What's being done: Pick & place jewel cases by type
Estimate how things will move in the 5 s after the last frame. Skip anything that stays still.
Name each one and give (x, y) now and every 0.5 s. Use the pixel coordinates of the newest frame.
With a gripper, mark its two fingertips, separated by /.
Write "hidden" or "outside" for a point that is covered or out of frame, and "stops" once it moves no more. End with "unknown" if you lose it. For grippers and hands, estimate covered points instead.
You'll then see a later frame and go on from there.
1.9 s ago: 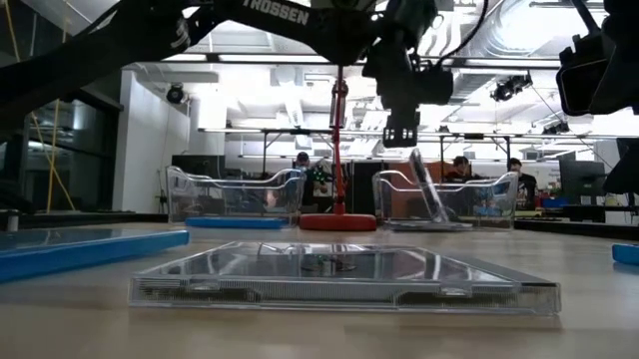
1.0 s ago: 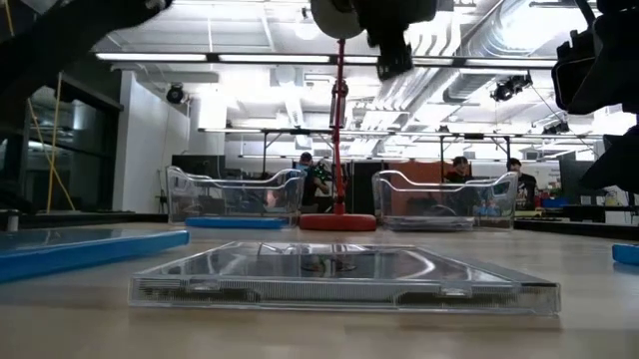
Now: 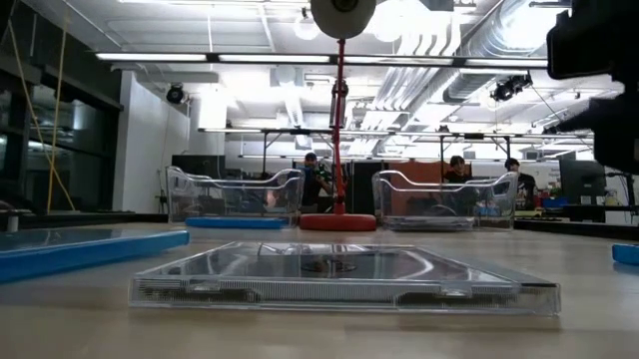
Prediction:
robot's left gripper: outside outside outside outside (206, 0)/outside (104, 61)/(110, 39) (74, 95)/(76, 68) outside outside outside outside
robot's right gripper: (562, 46)/(564, 125) outside/(545, 69) outside outside outside outside outside outside/(389, 12) (281, 98)/(307, 140) (241, 138)/(268, 179) (241, 135)/(265, 175)

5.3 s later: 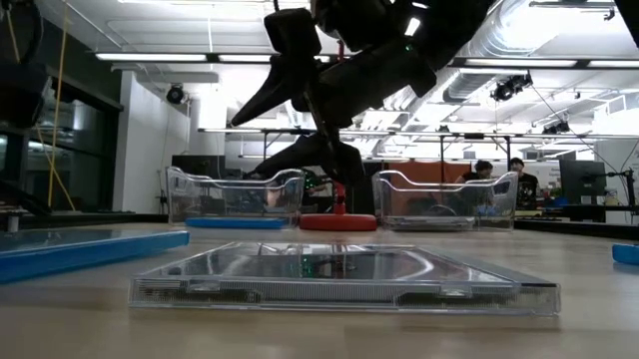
blue plastic disc case: (65, 247) (65, 247) (65, 247) (65, 248) (52, 251) (35, 254) (29, 252) (17, 175) (16, 130) (29, 145) (53, 158)
robot's right gripper: (235, 125)/(258, 166) (236, 123)/(257, 165) (240, 133)/(263, 173) (234, 152)/(261, 193) (126, 198)/(168, 252) (121, 214)/(170, 263) (92, 186)/(140, 245) (72, 138)/(113, 201) (52, 65)/(87, 139) (60, 102)/(101, 168) (81, 134)/(94, 154)

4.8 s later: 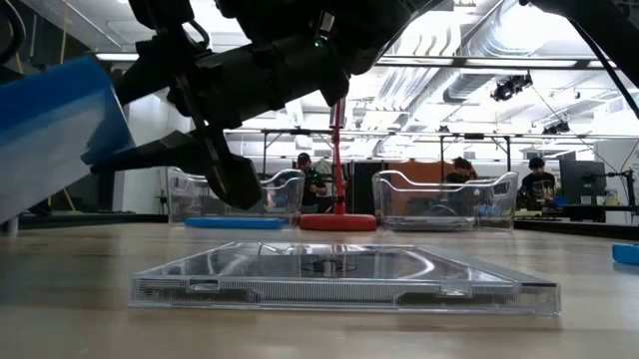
blue plastic disc case: (35, 142) (80, 182) (140, 168) (221, 83) (262, 47) (252, 31) (237, 12) (252, 10) (256, 13) (261, 18) (268, 16)
robot's left gripper: outside outside outside (54, 152)/(54, 144) (87, 66)/(77, 50) outside outside outside outside outside (183, 22)/outside
robot's right gripper: (72, 120)/(96, 159) (91, 142)/(95, 148) (160, 94)/(163, 97) (220, 16)/(222, 20) outside outside outside outside outside outside outside

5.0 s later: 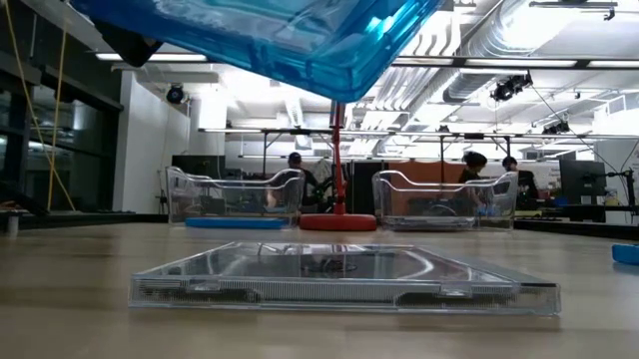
blue plastic disc case: (268, 16) (265, 16) (258, 17) (253, 18) (260, 28) hidden hidden hidden hidden hidden hidden
robot's left gripper: (183, 22)/outside outside (182, 1)/outside (182, 47)/outside (157, 9)/(154, 4) (155, 4)/outside outside outside outside outside outside

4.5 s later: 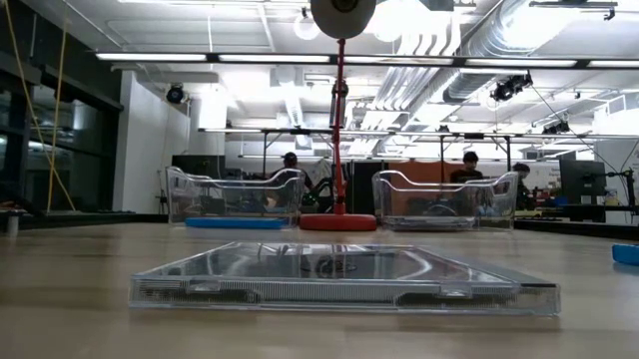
blue plastic disc case: hidden hidden hidden hidden hidden hidden hidden (285, 1) (276, 40) (260, 96) (243, 106)
robot's left gripper: outside outside outside outside outside outside outside outside (255, 39)/(255, 38) (242, 92)/(243, 91) (221, 95)/(222, 95)
robot's right gripper: outside outside outside outside outside (379, 2)/(380, 4) (374, 17)/(375, 18) (382, 11)/(383, 12) (398, 17)/(398, 18) (393, 23)/(394, 25) (393, 25)/(393, 26)

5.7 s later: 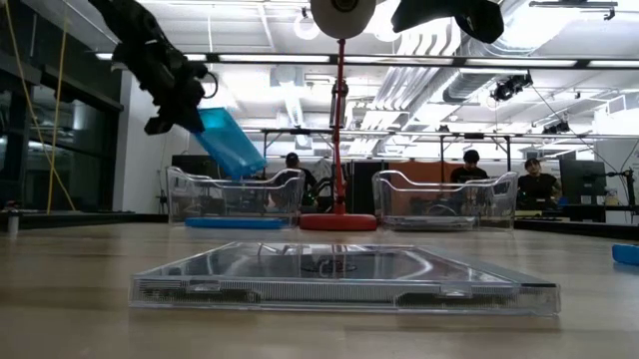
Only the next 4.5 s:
blue plastic disc case: (227, 144) (232, 160) (231, 171) (237, 179) (245, 182) (250, 179) (249, 179) (246, 183) (248, 188) (252, 189)
blue plastic disc case: (235, 222) (235, 222) (235, 222) (235, 222) (237, 222) (243, 222) stops
robot's left gripper: (203, 131)/(204, 130) (212, 150)/(213, 149) (210, 161)/(212, 160) (213, 172)/(214, 171) (223, 176)/(224, 175) (238, 162)/(239, 160) (225, 175)/(226, 173) (227, 173)/(233, 166) (224, 178)/(239, 156) (227, 178)/(242, 154)

